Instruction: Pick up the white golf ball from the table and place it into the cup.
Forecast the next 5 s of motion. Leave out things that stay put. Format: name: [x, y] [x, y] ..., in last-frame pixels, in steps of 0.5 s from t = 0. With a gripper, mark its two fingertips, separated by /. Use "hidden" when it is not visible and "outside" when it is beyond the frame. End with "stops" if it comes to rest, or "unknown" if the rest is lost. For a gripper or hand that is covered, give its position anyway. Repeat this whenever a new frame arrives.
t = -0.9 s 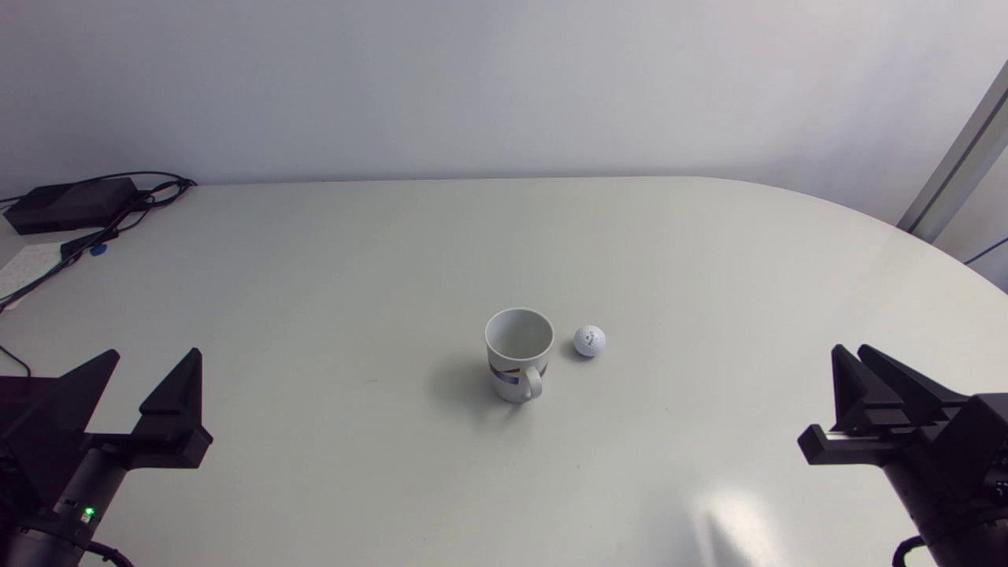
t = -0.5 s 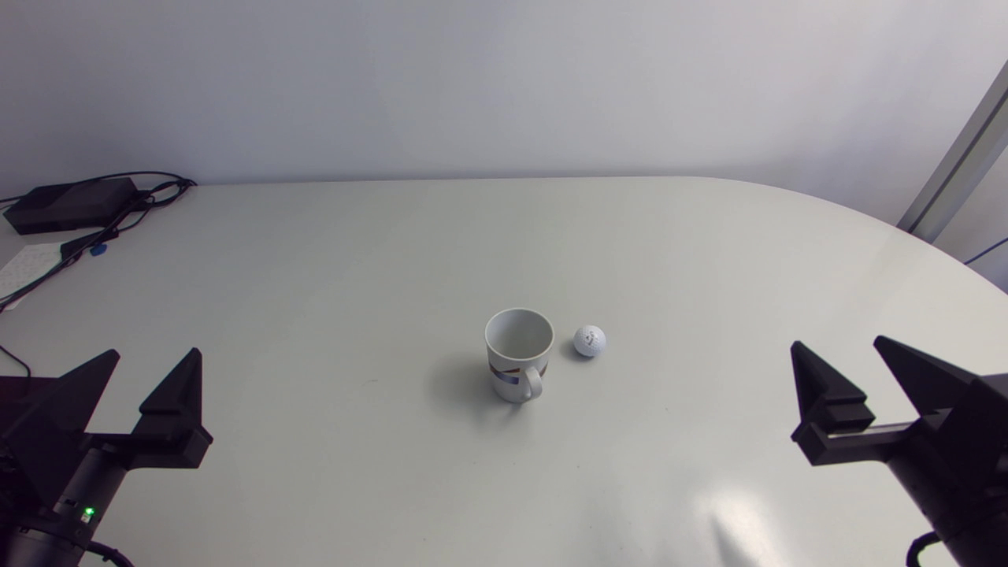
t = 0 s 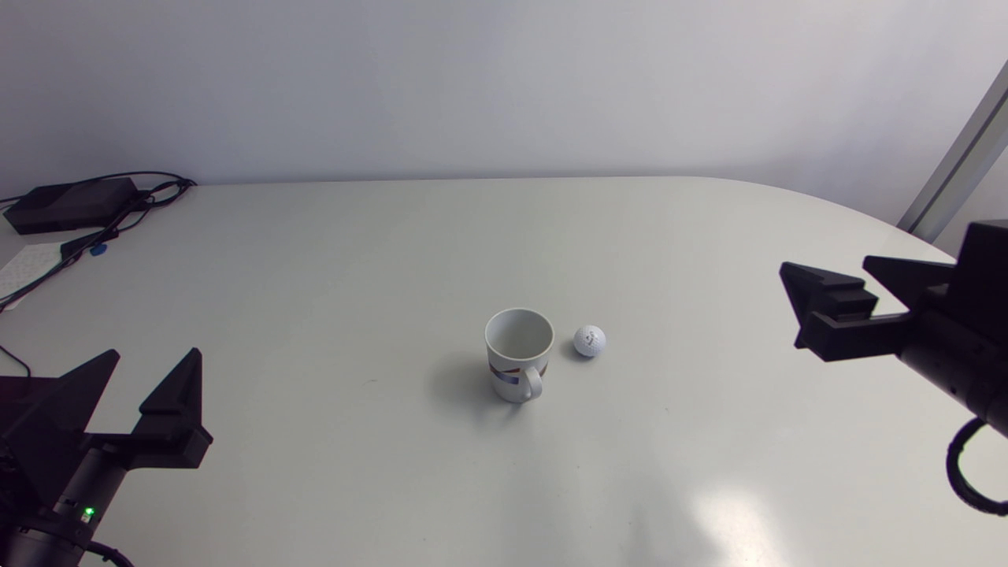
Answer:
robot's right gripper: [770, 272]/[859, 266] [696, 278]/[767, 273] [632, 335]/[687, 326] [602, 342]/[649, 317] [578, 350]/[620, 321] [573, 372]/[612, 341] [569, 368]/[606, 338] [571, 362]/[602, 337] [575, 358]/[599, 339] [585, 345]/[606, 328] [543, 302]/[567, 279]

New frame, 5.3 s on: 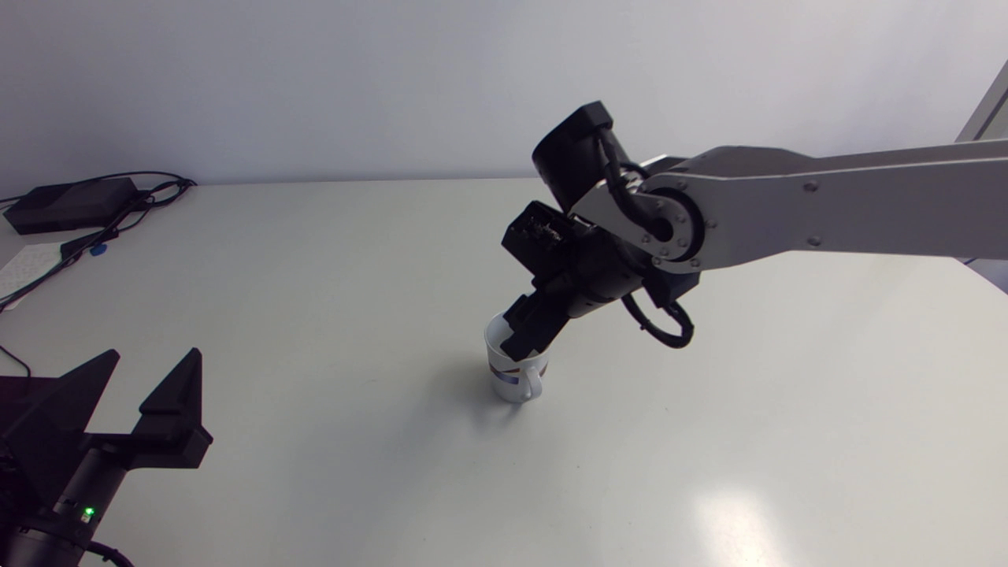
white golf ball: hidden hidden hidden hidden hidden hidden hidden [531, 331] [532, 348] [530, 354] [527, 360]
robot's right gripper: [515, 333]/[537, 308] [507, 360]/[527, 336] [507, 359]/[529, 333] [513, 348]/[537, 322] [515, 301]/[541, 275] [518, 317]/[542, 292] [518, 335]/[542, 311] [506, 347]/[532, 319] [503, 339]/[539, 301] [606, 227]/[665, 196] [712, 312]/[775, 295]

